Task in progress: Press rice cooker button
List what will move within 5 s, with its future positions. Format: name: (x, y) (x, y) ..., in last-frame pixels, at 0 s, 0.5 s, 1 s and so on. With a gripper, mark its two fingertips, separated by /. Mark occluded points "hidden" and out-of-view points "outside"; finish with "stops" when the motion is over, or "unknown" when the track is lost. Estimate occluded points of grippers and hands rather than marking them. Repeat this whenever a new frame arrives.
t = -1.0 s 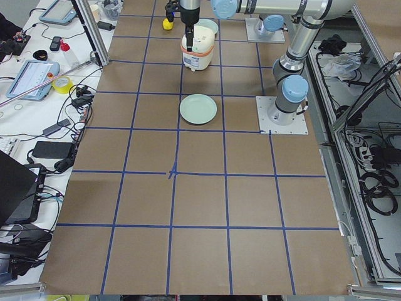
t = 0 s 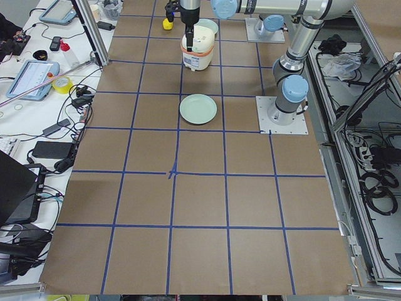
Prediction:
right gripper: outside outside outside (197, 13)/(197, 12) (198, 20)/(198, 19) (200, 27)/(200, 26) (200, 28)/(200, 27) (200, 28)/(200, 27) (199, 22)/(199, 21) (198, 16)/(198, 15) outside

